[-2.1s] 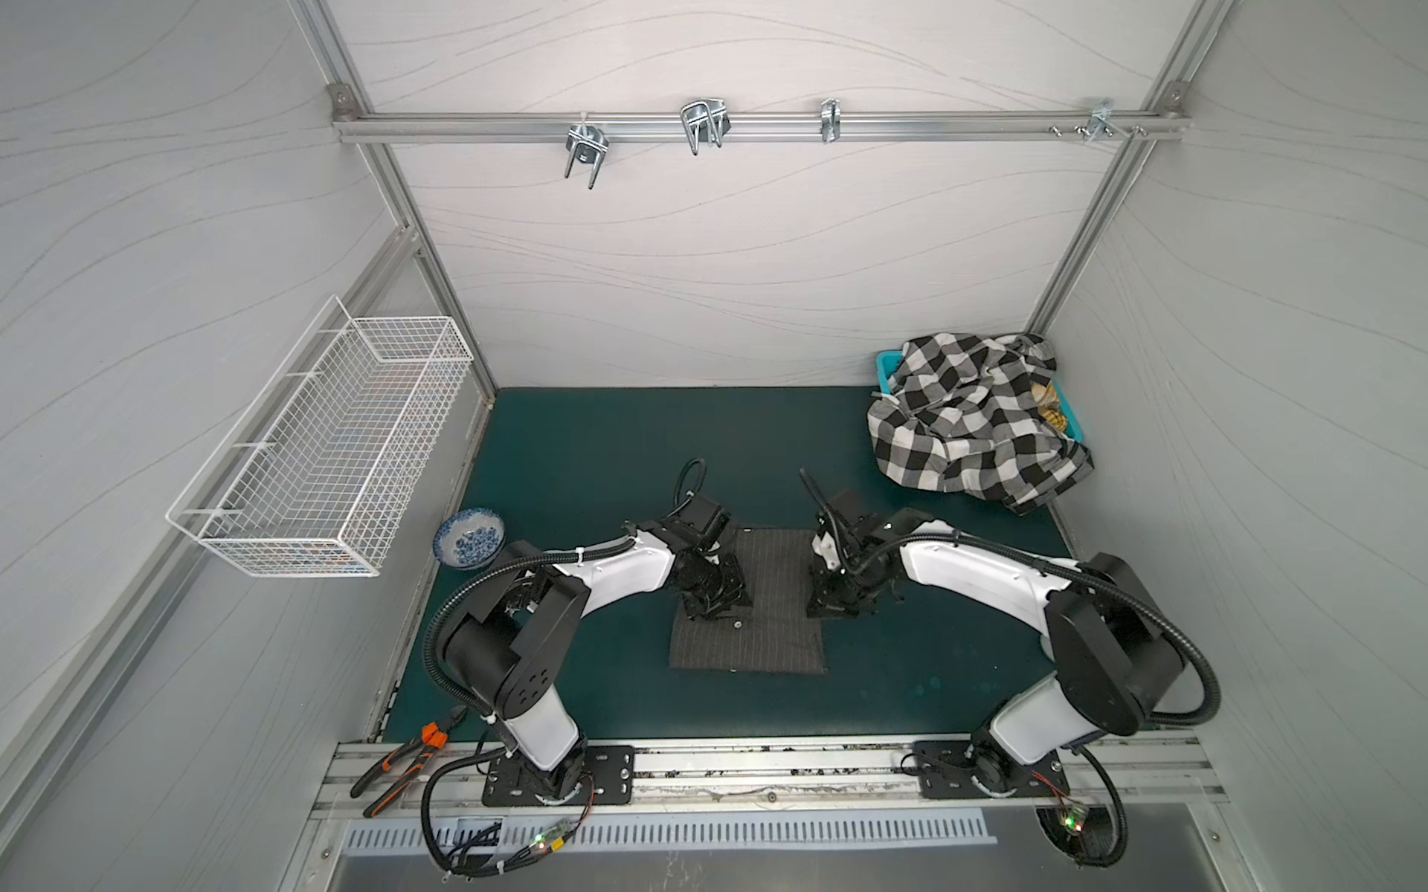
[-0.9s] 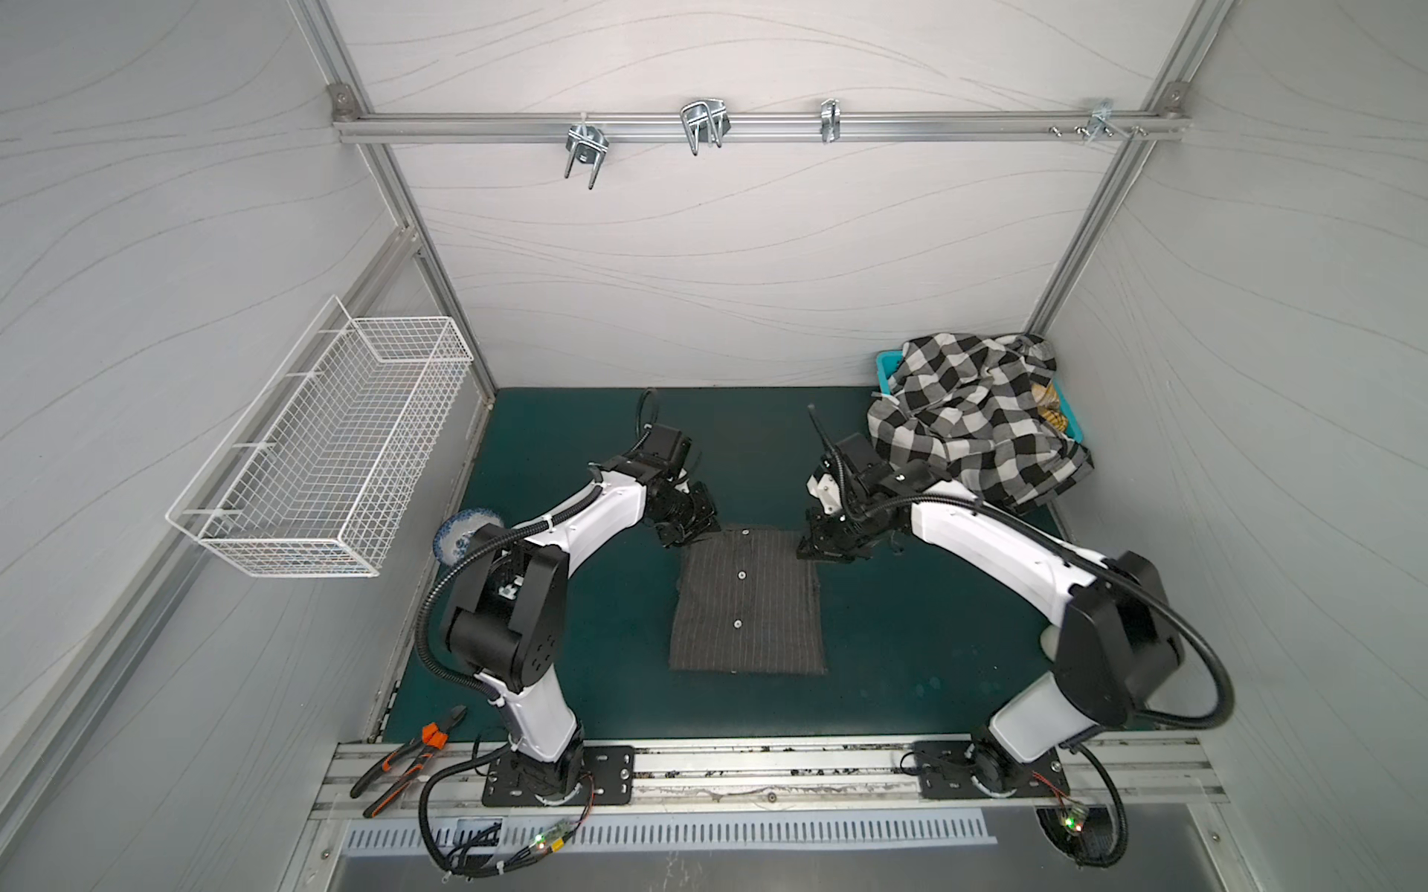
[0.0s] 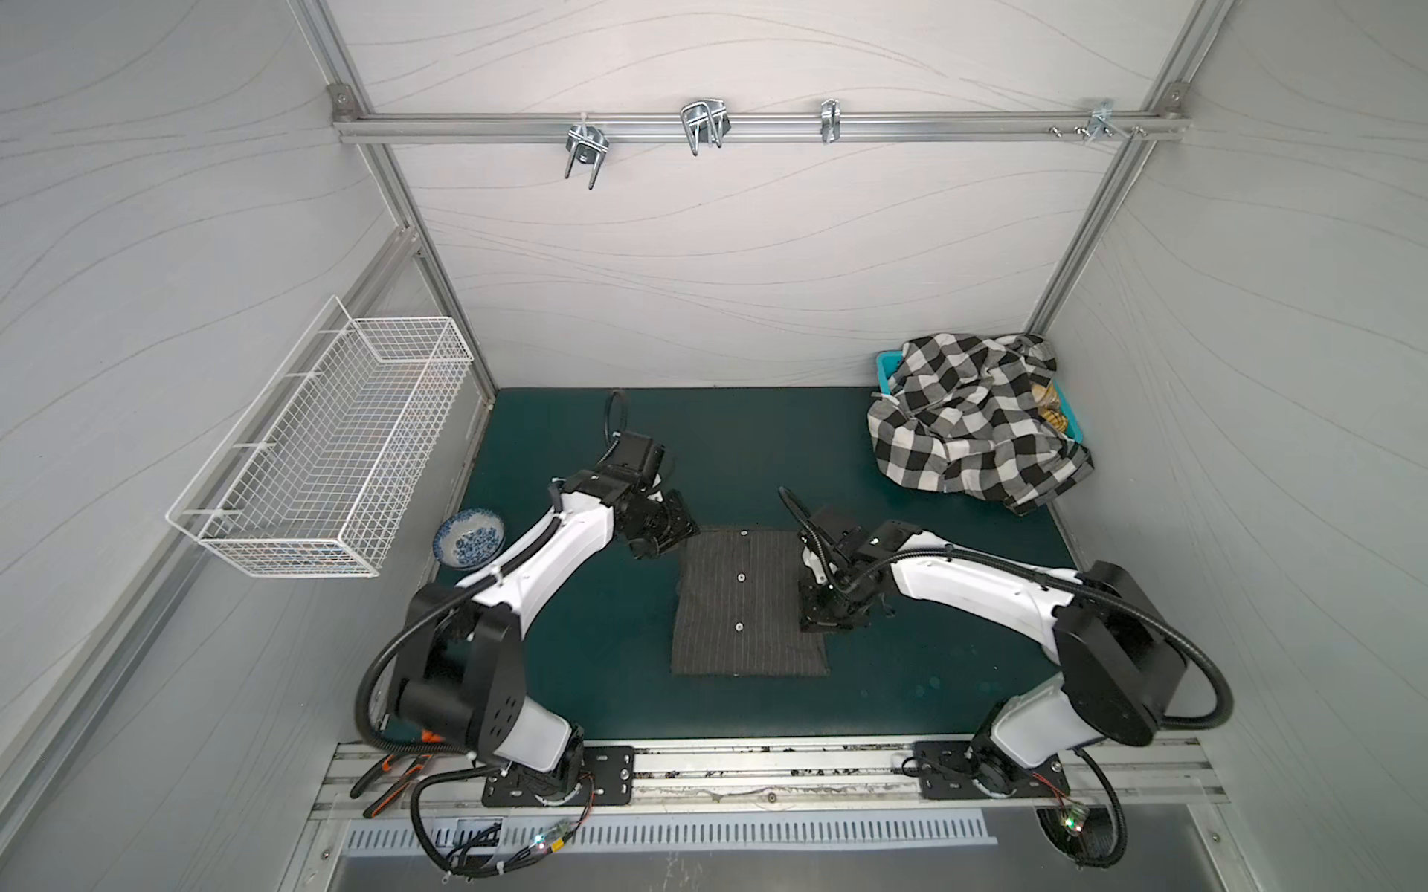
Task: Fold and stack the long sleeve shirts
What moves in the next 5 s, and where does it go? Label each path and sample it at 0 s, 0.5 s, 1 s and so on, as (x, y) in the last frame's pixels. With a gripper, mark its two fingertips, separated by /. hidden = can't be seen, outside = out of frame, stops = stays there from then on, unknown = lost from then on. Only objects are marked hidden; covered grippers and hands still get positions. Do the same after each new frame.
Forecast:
left gripper: (676, 546)/(696, 531) (631, 614)/(654, 589) (637, 616)/(666, 589) (643, 611)/(670, 582) (645, 609)/(672, 582) (648, 609)/(674, 582) (651, 608)/(676, 582) (652, 605)/(676, 580) (650, 601)/(672, 574) (654, 595)/(676, 569) (667, 579)/(687, 558)
right gripper: (801, 627)/(817, 631) (816, 595)/(831, 602) (826, 578)/(842, 584) (809, 577)/(825, 583) (797, 576)/(810, 580) (784, 579)/(798, 585) (771, 578)/(785, 586) (769, 572)/(784, 580) (781, 574)/(795, 578) (784, 584)/(797, 586) (788, 584)/(801, 584)

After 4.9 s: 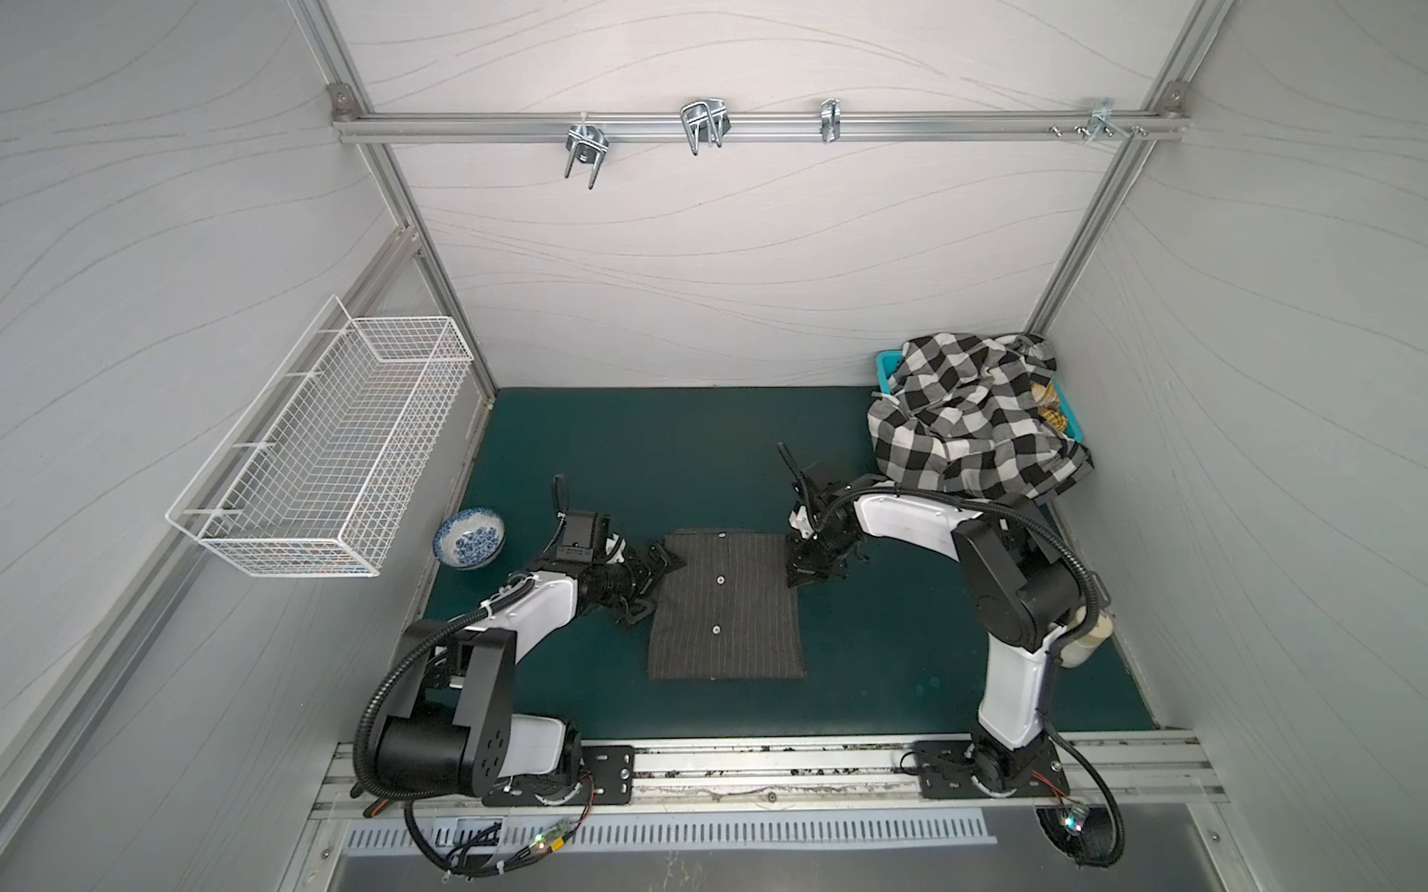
folded dark grey striped shirt: (725, 604) (725, 600) (723, 594) (723, 589) (723, 589) (723, 589) (721, 584) (727, 586) (735, 591) (732, 582) (697, 528)
left gripper: (665, 582)/(685, 560) (675, 565)/(693, 553) (691, 556)/(702, 547) (679, 578)/(692, 565) (640, 575)/(660, 551) (656, 549)/(676, 524) (672, 535)/(685, 520) (678, 550)/(690, 540) (684, 560)/(695, 552) (686, 558)/(698, 549) (690, 518)/(704, 507)
right gripper: (788, 584)/(801, 584) (790, 582)/(803, 582) (790, 580)/(803, 580) (784, 563)/(797, 563) (788, 544)/(803, 546) (783, 557)/(797, 557) (776, 549)/(790, 549) (776, 549)/(790, 549) (794, 549)/(808, 551) (821, 552)/(836, 559) (841, 570)/(857, 580)

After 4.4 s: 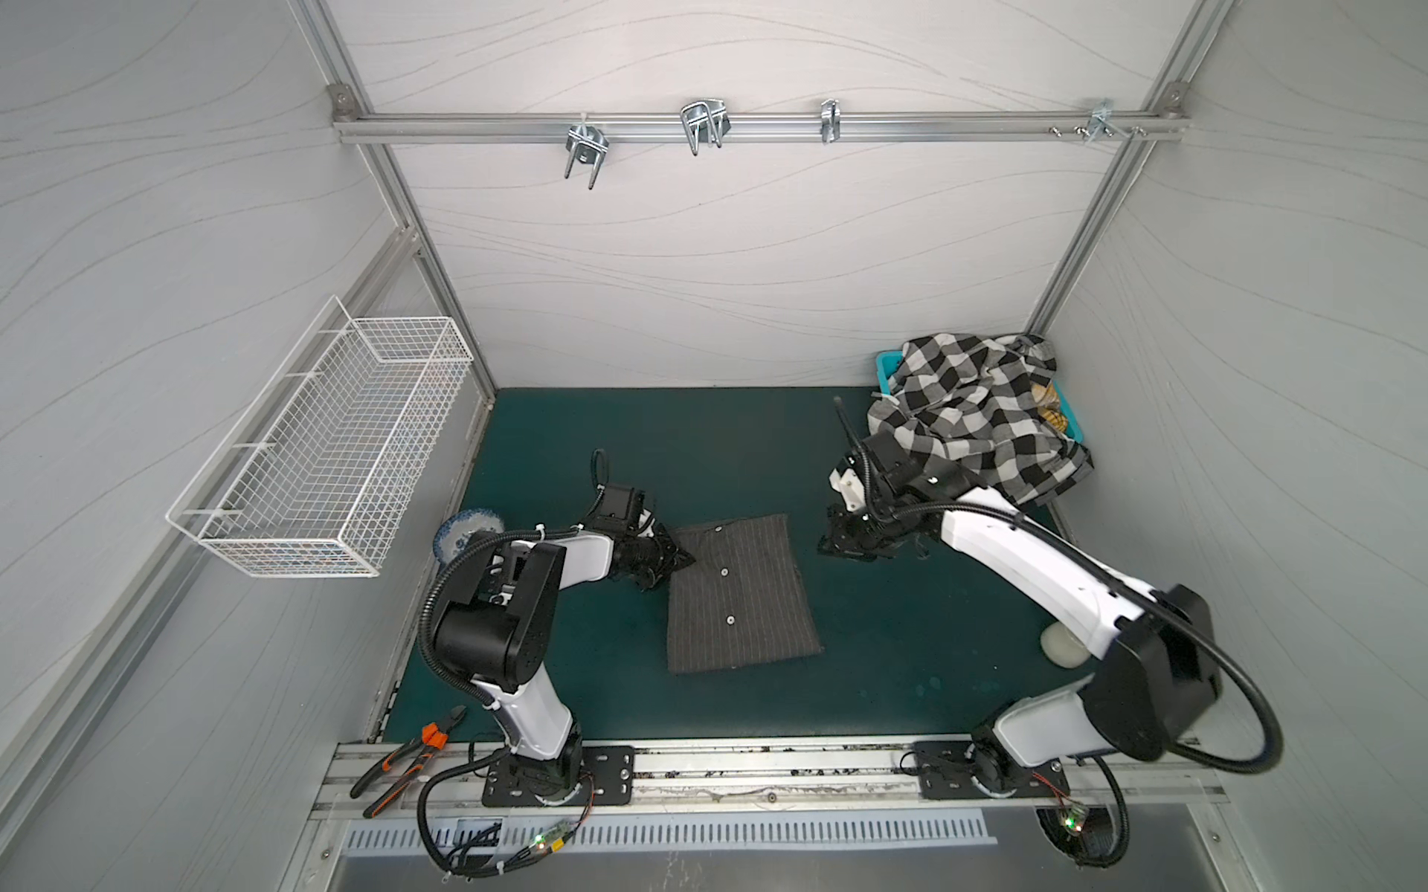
folded dark grey striped shirt: (739, 593) (704, 539) (670, 485) (665, 502) (683, 552) (692, 554) (700, 561) (702, 566) (700, 569) (711, 566) (716, 564)
left gripper: (685, 566)/(696, 557) (689, 526)/(703, 515) (694, 486)/(710, 473) (794, 500)/(812, 486) (733, 536)/(752, 521) (644, 571)/(664, 556) (639, 564)/(657, 547) (633, 550)/(651, 535) (638, 555)/(656, 542) (641, 540)/(661, 525) (647, 536)/(665, 522)
right gripper: (817, 549)/(832, 555) (837, 567)/(853, 576) (858, 585)/(873, 596) (889, 604)/(905, 618) (859, 601)/(876, 611) (777, 542)/(794, 550) (745, 508)/(761, 517) (740, 527)/(756, 534) (734, 549)/(750, 553) (755, 525)/(770, 531) (762, 527)/(776, 531)

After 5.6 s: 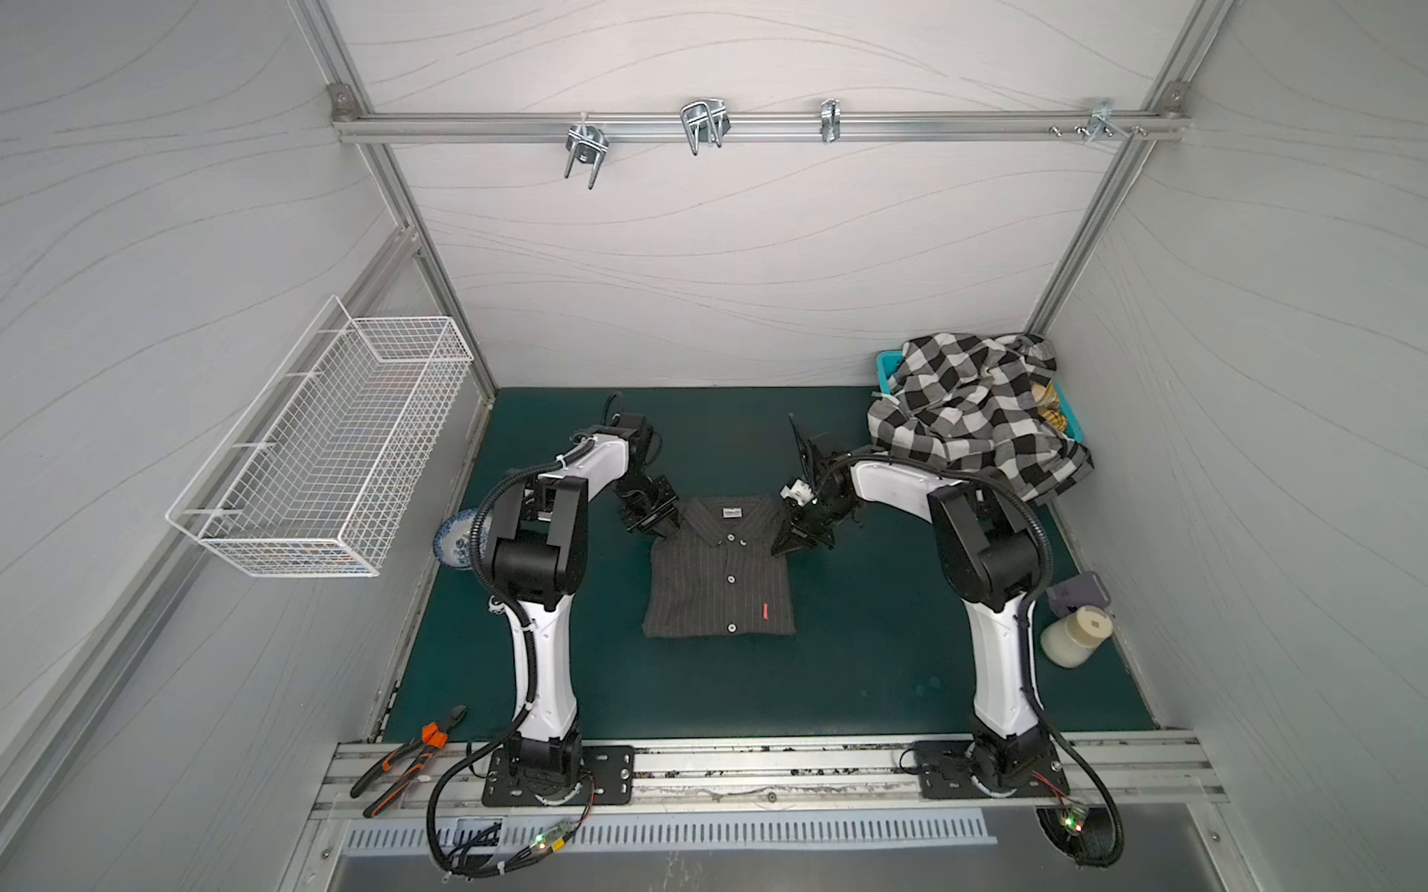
left gripper: (665, 537)/(681, 524) (663, 515)/(683, 500) (672, 564)/(689, 551) (669, 569)/(688, 556) (658, 581)/(678, 570) (651, 600)/(672, 589) (654, 600)/(674, 589) (649, 578)/(674, 557) (655, 589)/(678, 566) stops
right gripper: (772, 551)/(785, 553) (788, 533)/(803, 537) (779, 584)/(792, 584) (779, 572)/(793, 573) (769, 535)/(784, 538) (759, 522)/(774, 526) (752, 540)/(768, 542) (768, 549)/(783, 553) (775, 595)/(790, 596) (787, 599)/(803, 601) (831, 575)/(847, 582)

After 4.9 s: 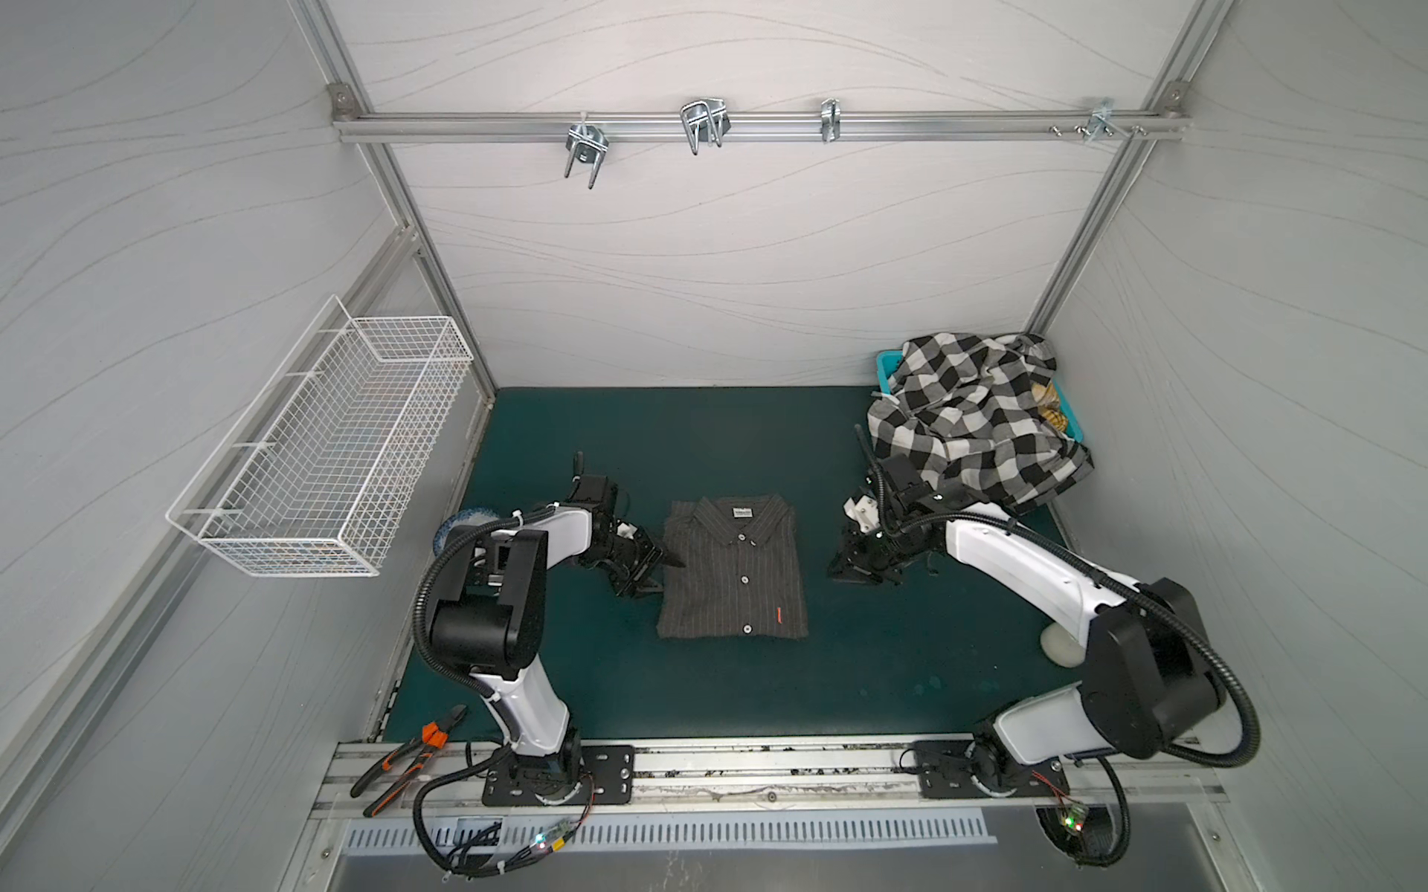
folded dark grey striped shirt: (732, 569) (734, 567) (722, 555) (654, 517) (598, 470) (588, 467) (577, 464) (568, 461) stops
left gripper: (663, 591)/(685, 564) (671, 585)/(689, 568) (665, 564)/(680, 552) (603, 512)/(619, 497) (571, 458)/(587, 443) (581, 465)/(597, 450) (590, 472)/(608, 456) (599, 474)/(617, 458) (603, 468)/(622, 452) (595, 509)/(618, 495) (588, 550)/(615, 538)
right gripper: (828, 573)/(843, 580) (844, 583)/(859, 590) (847, 585)/(862, 592) (850, 591)/(865, 598) (847, 600)/(862, 609) (841, 602)/(856, 611) (835, 603)/(850, 612) (830, 605)/(846, 614) (838, 604)/(853, 615) (878, 581)/(888, 601) (919, 558)/(923, 588)

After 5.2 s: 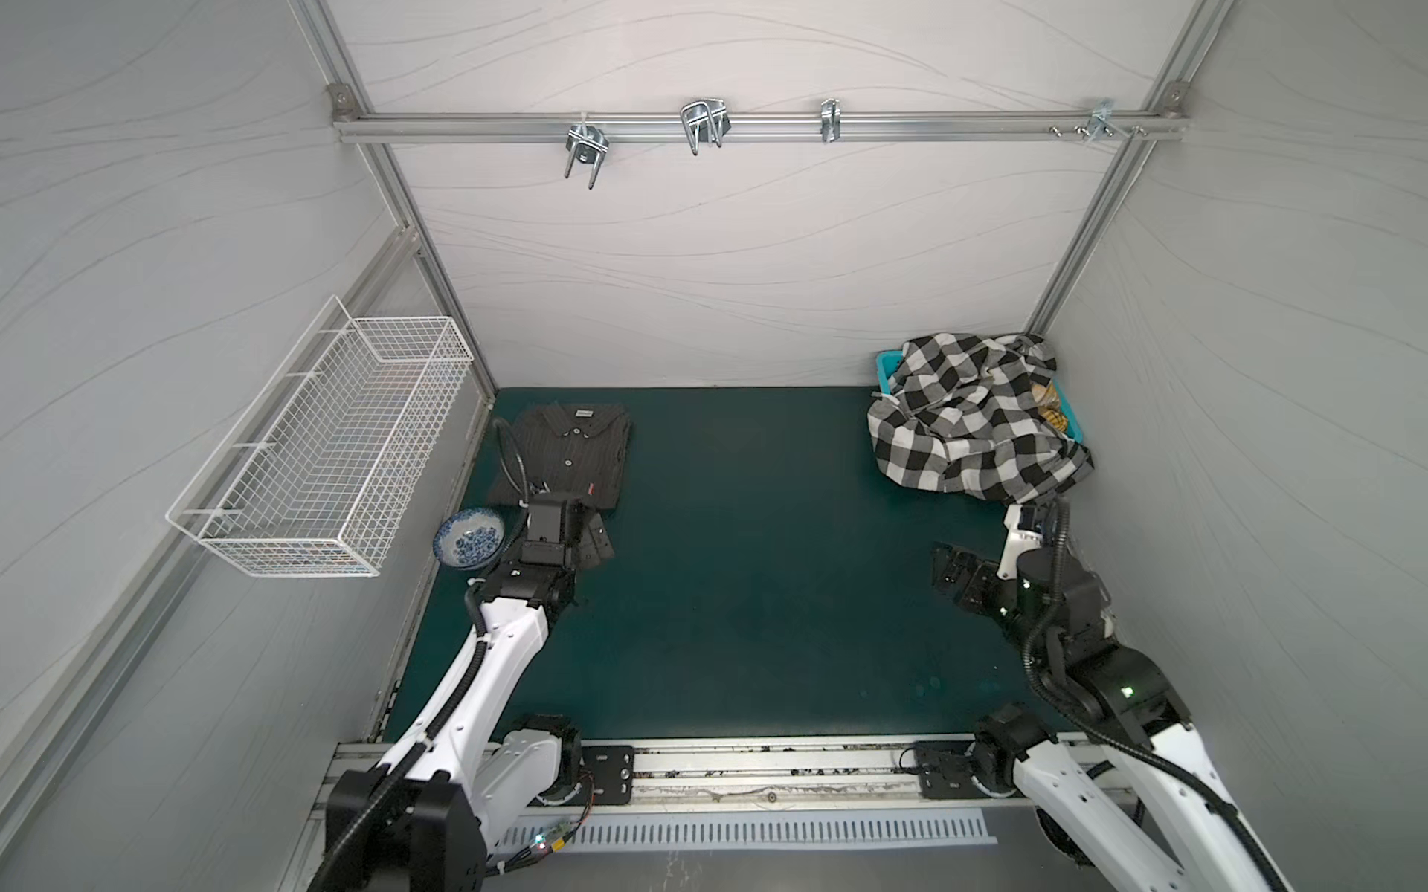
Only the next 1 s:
right gripper: (935, 549)/(937, 582) (962, 557)/(964, 582) (915, 520)/(917, 544)

